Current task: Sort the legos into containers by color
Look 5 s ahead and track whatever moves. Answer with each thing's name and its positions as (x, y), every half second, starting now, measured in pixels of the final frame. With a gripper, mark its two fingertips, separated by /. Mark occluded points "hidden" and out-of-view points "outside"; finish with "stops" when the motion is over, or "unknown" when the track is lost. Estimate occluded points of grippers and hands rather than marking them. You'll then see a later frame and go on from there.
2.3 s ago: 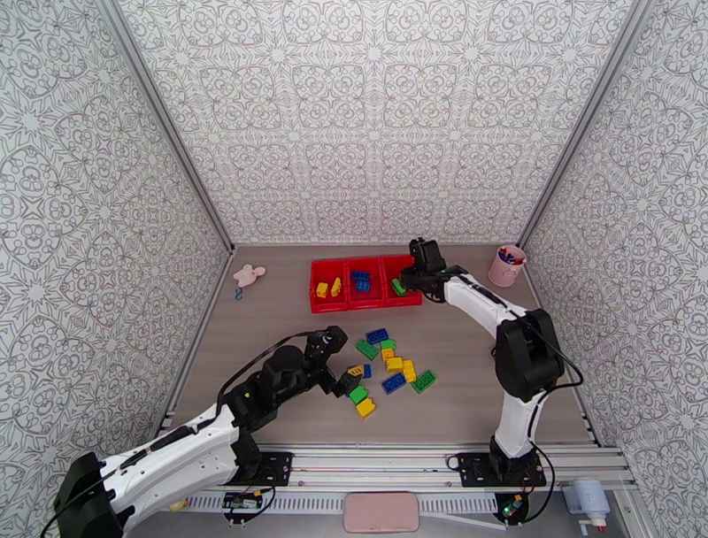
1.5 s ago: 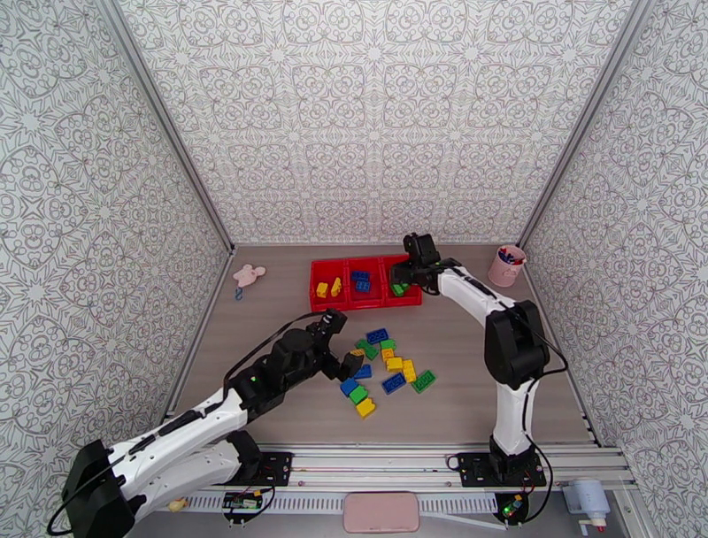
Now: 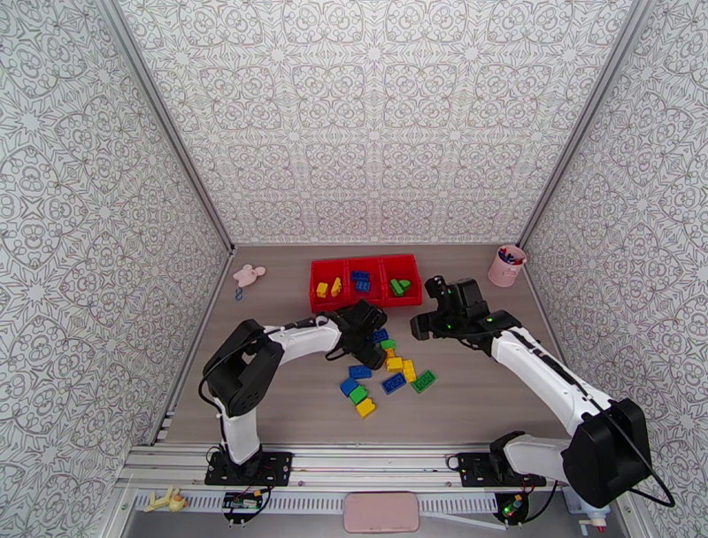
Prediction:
left gripper: (379, 364)/(363, 352) (377, 356)/(364, 346) (375, 348)/(365, 341) (385, 325)/(376, 319) (398, 299)/(390, 292) (410, 272)/(404, 266) (403, 278)/(396, 269) (379, 323)/(371, 317) (358, 354)/(348, 348) (348, 363)/(338, 358) (346, 366)/(335, 361)
right gripper: (418, 337)/(415, 321) (419, 336)/(415, 320) (419, 335)/(416, 318) (422, 334)/(419, 316) (426, 333)/(424, 315) (430, 332)/(428, 313) (426, 334)/(424, 315) (409, 340)/(409, 322) (374, 343)/(385, 333) (366, 346)/(383, 338) (367, 342)/(382, 335)

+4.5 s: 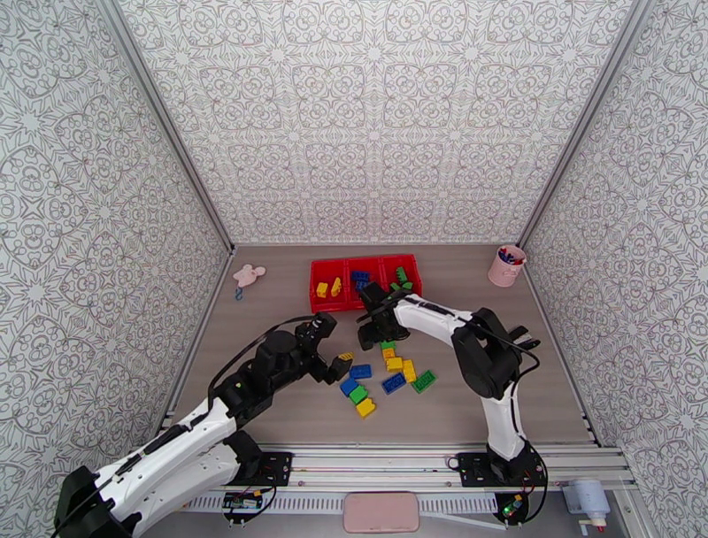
left gripper: (348, 363)/(338, 358) (346, 366)/(335, 361) (350, 364)/(338, 359) (353, 362)/(342, 356) (353, 362)/(342, 356) (356, 354)/(346, 348) (361, 362)/(361, 342) (377, 370)/(360, 363) (374, 375)/(356, 370) (376, 358)/(362, 352) (379, 340)/(368, 335)
right gripper: (366, 346)/(383, 338) (367, 342)/(382, 335) (364, 312)/(376, 307) (361, 281)/(371, 278) (357, 278)/(368, 276) (361, 276)/(374, 272) (388, 315)/(392, 300) (400, 333)/(399, 315) (403, 337)/(402, 319) stops

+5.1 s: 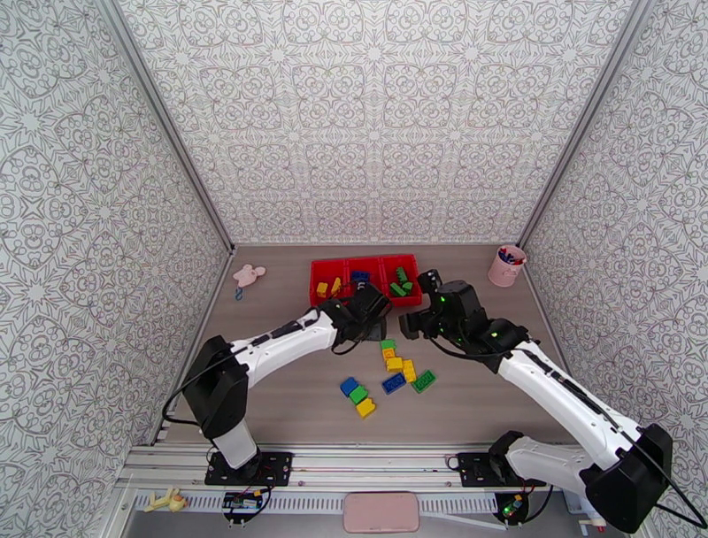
square yellow brick: (394, 364) (394, 364) (394, 364) (394, 364) (394, 364) (394, 364) hidden hidden hidden (414, 351) hidden
left gripper: (379, 337)/(370, 331) (377, 304)/(368, 298) (377, 278)/(368, 273) (379, 294)/(378, 278) (362, 335)/(364, 318) (355, 353)/(345, 347) (359, 366)/(349, 359) (364, 369)/(354, 363) (363, 374)/(353, 368) (362, 377)/(352, 371) (359, 378)/(349, 372)
right gripper: (407, 337)/(405, 319) (411, 338)/(408, 320) (413, 339)/(409, 320) (407, 342)/(405, 324) (403, 355)/(408, 342) (389, 367)/(405, 358) (396, 364)/(410, 356) (406, 356)/(421, 350) (404, 357)/(421, 348) (405, 357)/(421, 348) (395, 340)/(406, 334)

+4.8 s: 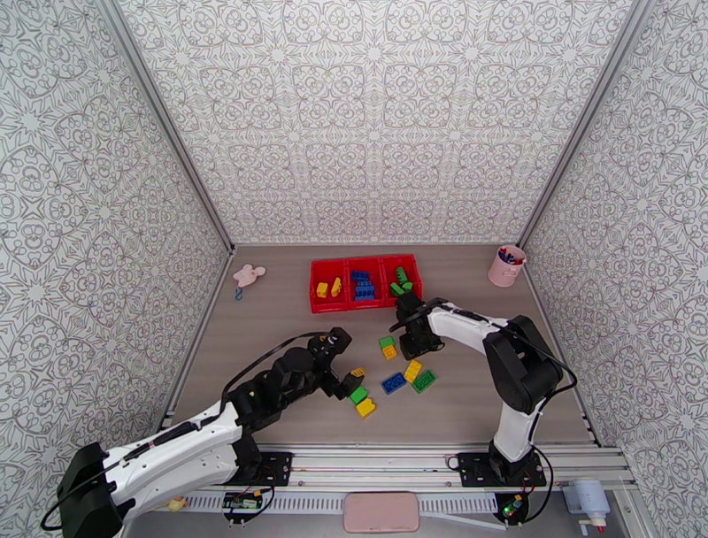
left gripper: (362, 377)/(352, 372) (355, 378)/(345, 373) (351, 380)/(340, 375) (349, 383)/(338, 377) (348, 385)/(337, 380) (347, 388)/(336, 382) (348, 391)/(337, 386) (349, 395)/(338, 389) stops
right gripper: (408, 355)/(420, 349) (374, 316)/(385, 312) (342, 289)/(352, 288) (329, 287)/(344, 284) (347, 306)/(361, 300) (371, 328)/(383, 320) (377, 342)/(390, 334) (379, 353)/(394, 345) (381, 365)/(397, 356) (381, 355)/(393, 348) (358, 323)/(370, 318)

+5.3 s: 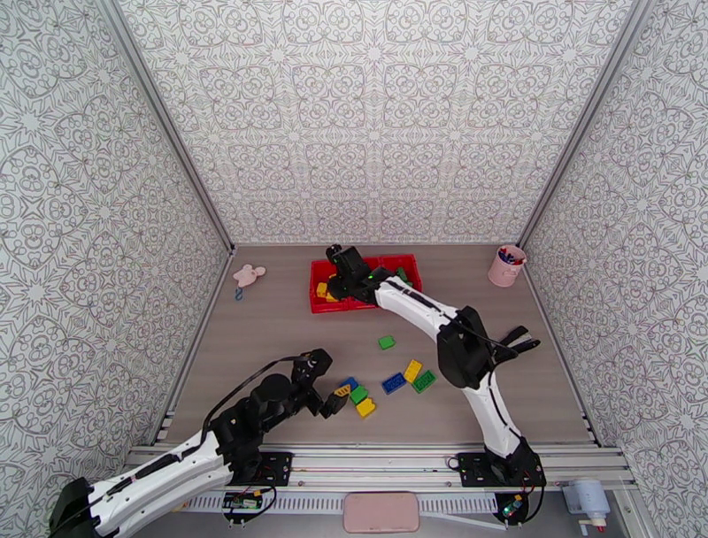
left gripper: (346, 396)/(335, 392) (344, 395)/(333, 391) (342, 394)/(331, 390) (343, 398)/(332, 393) (345, 399)/(334, 393) (348, 397)/(337, 391) (351, 393)/(340, 387) (354, 390)/(343, 383) (361, 383)/(350, 377) stops
right gripper: (332, 294)/(343, 291) (338, 302)/(350, 297) (345, 310)/(357, 303) (360, 333)/(376, 326) (371, 346)/(389, 338) (376, 344)/(392, 337) (379, 341)/(393, 334) (383, 330)/(395, 325) (391, 294)/(402, 291) (396, 294)/(408, 290) (401, 319)/(412, 313)

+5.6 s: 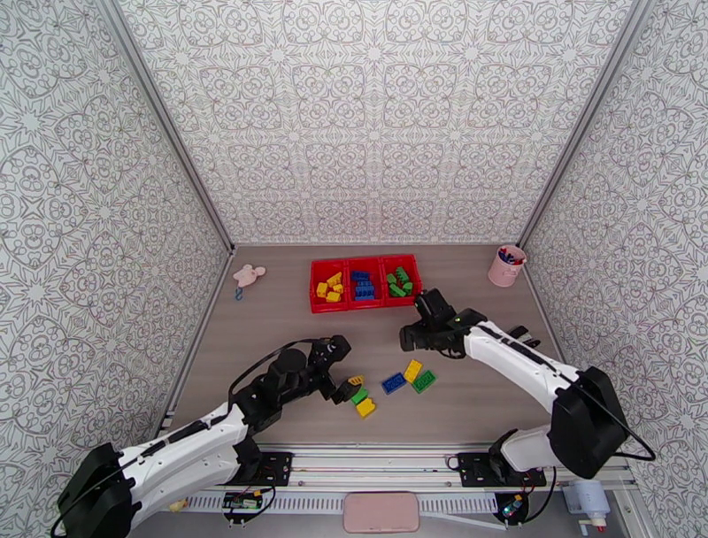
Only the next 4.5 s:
long green brick: (424, 381) (424, 381) (424, 381) (424, 381) (422, 373) (419, 361) hidden (396, 276) stops
left gripper: (361, 386)/(350, 380) (355, 391)/(344, 384) (352, 396)/(341, 390) (352, 398)/(341, 391) (354, 398)/(343, 391) (357, 394)/(346, 387) (361, 387)/(350, 382) (361, 386)/(350, 379) (358, 388)/(347, 381) (359, 396)/(348, 388)
right gripper: (406, 349)/(418, 341) (400, 390)/(421, 377) (403, 393)/(425, 377) (406, 389)/(427, 374) (408, 381)/(425, 369) (403, 343)/(417, 335) (393, 278)/(404, 275) (387, 274)/(402, 273) (399, 311)/(412, 305) (398, 358)/(416, 350)

